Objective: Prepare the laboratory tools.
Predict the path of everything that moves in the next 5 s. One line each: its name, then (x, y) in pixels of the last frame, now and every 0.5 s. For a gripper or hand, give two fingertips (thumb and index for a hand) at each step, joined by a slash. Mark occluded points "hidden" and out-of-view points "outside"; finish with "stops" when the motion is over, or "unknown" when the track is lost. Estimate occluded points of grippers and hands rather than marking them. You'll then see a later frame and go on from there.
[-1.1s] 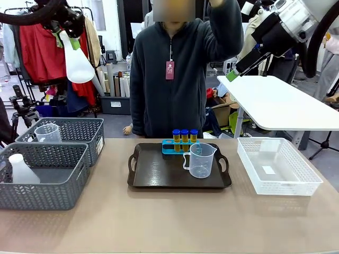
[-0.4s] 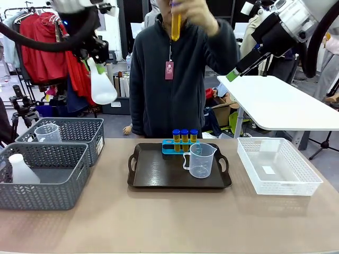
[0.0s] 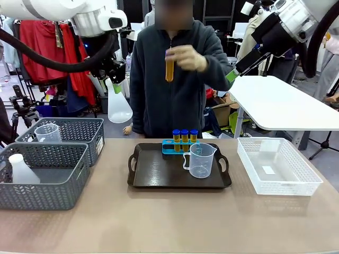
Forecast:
translucent white conical flask: (118, 103) (110, 96) (110, 97) (113, 99) (115, 102) (122, 104) (131, 110) (140, 121) (140, 122) (142, 130) (156, 141)
blue-capped test tube with amber liquid: (169, 66) (167, 116) (168, 135) (168, 139) stops
hand on the left: (145, 140)/(141, 145) (145, 139)/(142, 144) (146, 138)/(143, 143) (151, 137)/(149, 141) (157, 135)/(155, 139) (157, 132)/(156, 135) (157, 130)/(156, 133) outside outside outside outside
hand on the right: (171, 54)/(166, 52) (169, 108)/(165, 108) (170, 126)/(166, 127) (190, 132)/(188, 135) (215, 135)/(216, 140) (217, 134)/(218, 138) (215, 132)/(215, 136) outside outside outside outside
robot's left gripper: (118, 92)/(109, 89) (109, 85)/(100, 83) (109, 85)/(100, 83) (109, 85)/(100, 83) (113, 89)/(104, 86) (120, 92)/(112, 90) (133, 100)/(125, 97) (141, 110)/(134, 107) (141, 110)/(134, 107) (143, 120)/(136, 116) (159, 131)/(153, 128)

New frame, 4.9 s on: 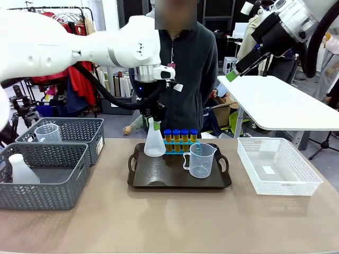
translucent white conical flask: (155, 140) (163, 148) (164, 154) (164, 158) stops
robot's left gripper: (157, 129)/(151, 126) (167, 139)/(161, 136) (169, 150)/(163, 146) (166, 150)/(160, 146) (165, 150)/(159, 146) (167, 150)/(155, 142) (167, 149)/(153, 140) (166, 149)/(153, 141) (167, 149)/(153, 140) (166, 127)/(154, 121) (155, 98)/(144, 93)

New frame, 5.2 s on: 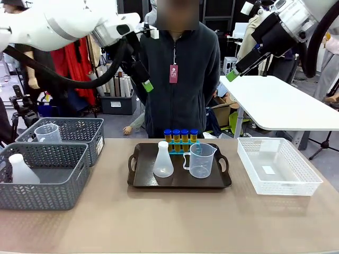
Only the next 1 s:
robot's left gripper: (150, 91)/(140, 85) (148, 79)/(138, 73) (145, 78)/(136, 71)

